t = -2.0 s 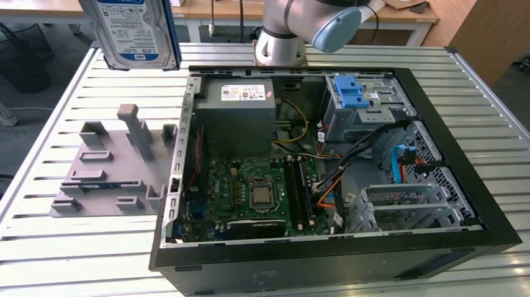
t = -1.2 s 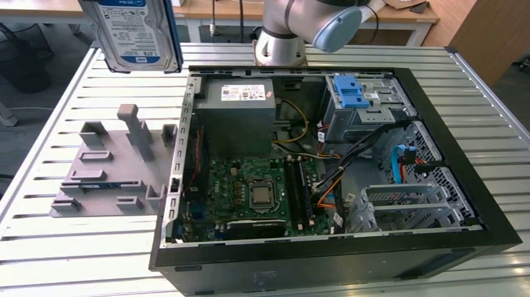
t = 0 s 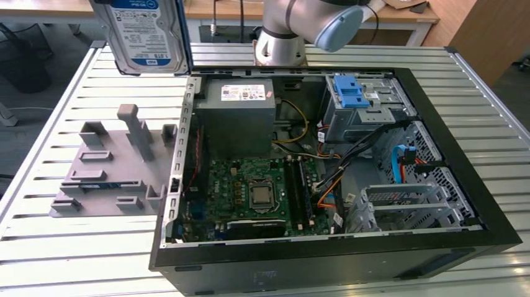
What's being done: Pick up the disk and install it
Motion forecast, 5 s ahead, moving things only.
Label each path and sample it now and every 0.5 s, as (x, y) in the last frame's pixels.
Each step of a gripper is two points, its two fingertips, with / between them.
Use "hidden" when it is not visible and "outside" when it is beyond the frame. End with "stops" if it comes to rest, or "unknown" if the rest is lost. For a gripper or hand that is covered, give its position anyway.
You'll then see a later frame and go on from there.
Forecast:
hard disk in blue caddy: (142, 23) (148, 24) (151, 25) (153, 26) (154, 26) (155, 27) (156, 28) (157, 29) (160, 29) (164, 29) (168, 29)
gripper: outside/(107, 4) outside/(114, 5) outside/(118, 5) outside/(119, 8) outside/(120, 10) outside/(121, 11) outside/(121, 11) outside/(122, 11) (132, 0)/(127, 11) (138, 0)/(133, 11) (141, 0)/(136, 11)

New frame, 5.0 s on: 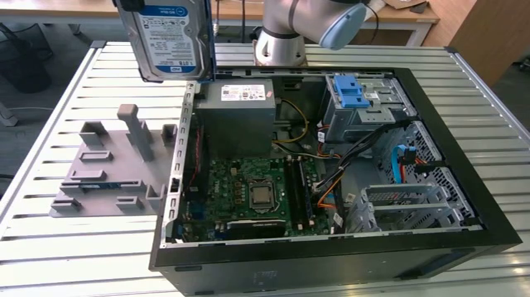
hard disk in blue caddy: (168, 29) (176, 29) (184, 29) (192, 29) (200, 29) (208, 29) (216, 29) (223, 30) (230, 30) stops
gripper: (141, 0)/(136, 11) (148, 1)/(144, 12) (158, 1)/(154, 12) (167, 1)/(164, 12) (175, 1)/(172, 12) (182, 1)/(179, 12) (189, 1)/(186, 12) (197, 2)/(196, 12) (206, 3)/(205, 14) stops

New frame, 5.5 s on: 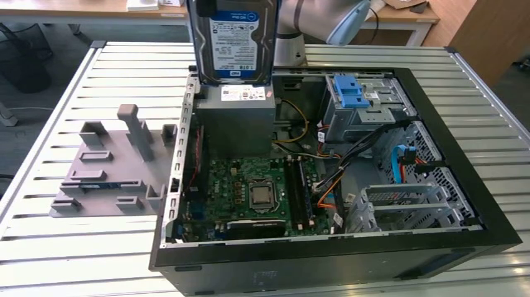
hard disk in blue caddy: (235, 32) (242, 35) (248, 37) (255, 39) (262, 41) (268, 42) (276, 43) (284, 45) (290, 46) stops
gripper: (209, 5)/(208, 17) (214, 8)/(213, 19) (222, 10)/(221, 22) (229, 13)/(229, 24) (236, 14)/(236, 26) (243, 16)/(243, 28) (249, 17)/(250, 30) (258, 19)/(259, 32) (264, 21)/(265, 33) stops

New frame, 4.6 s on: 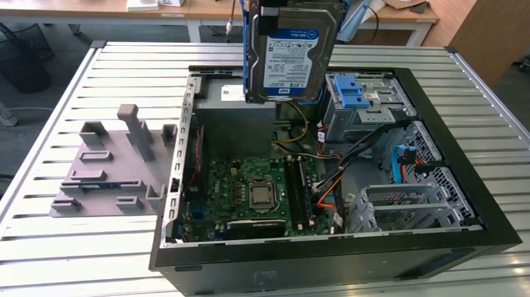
hard disk in blue caddy: (292, 47) (293, 47) (294, 47) (295, 48) (298, 52) (304, 55) (311, 56) stops
gripper: (265, 21)/(266, 34) (266, 21)/(267, 34) (266, 22)/(268, 34) (268, 23)/(269, 35) (270, 27)/(272, 40) (276, 30)/(278, 43) (283, 30)/(286, 44) stops

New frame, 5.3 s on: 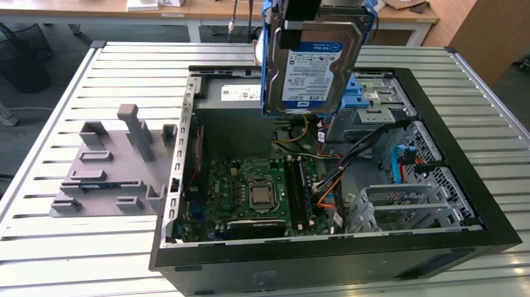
hard disk in blue caddy: (315, 59) (317, 65) (318, 70) (325, 72) (331, 75) (333, 80) (336, 89) (342, 96) (351, 100) (357, 110) (367, 117)
gripper: (285, 34)/(288, 48) (286, 40)/(289, 54) (288, 44)/(290, 59) (294, 46)/(297, 61) (299, 47)/(303, 62) (301, 54)/(304, 70) (303, 63)/(307, 80) (311, 70)/(316, 87) (318, 74)/(323, 91) (322, 85)/(328, 103) (334, 91)/(340, 110)

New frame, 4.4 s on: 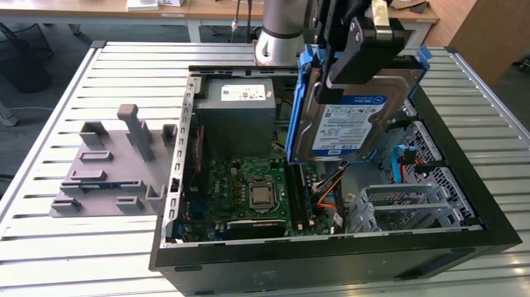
hard disk in blue caddy: (355, 109) (365, 115) (375, 124) (379, 129) (385, 133) (393, 139) (399, 142) (405, 145) (410, 147) (416, 149) (421, 150)
gripper: (321, 83)/(326, 101) (331, 90)/(337, 109) (342, 97)/(349, 117) (345, 103)/(352, 123) (352, 108)/(359, 128) (361, 115)/(368, 135) (372, 117)/(380, 137) (378, 118)/(386, 139) (382, 123)/(391, 143) (389, 125)/(399, 146) (401, 126)/(411, 147)

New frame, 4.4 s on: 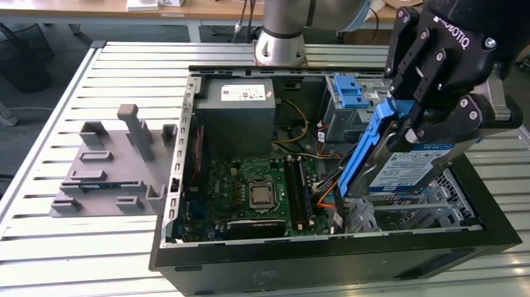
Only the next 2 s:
hard disk in blue caddy: (415, 149) (420, 150) (426, 150) (431, 151) (436, 151)
gripper: (387, 125)/(396, 146) (399, 126)/(408, 147) (408, 126)/(419, 147) (409, 127)/(419, 147) (413, 128)/(424, 149)

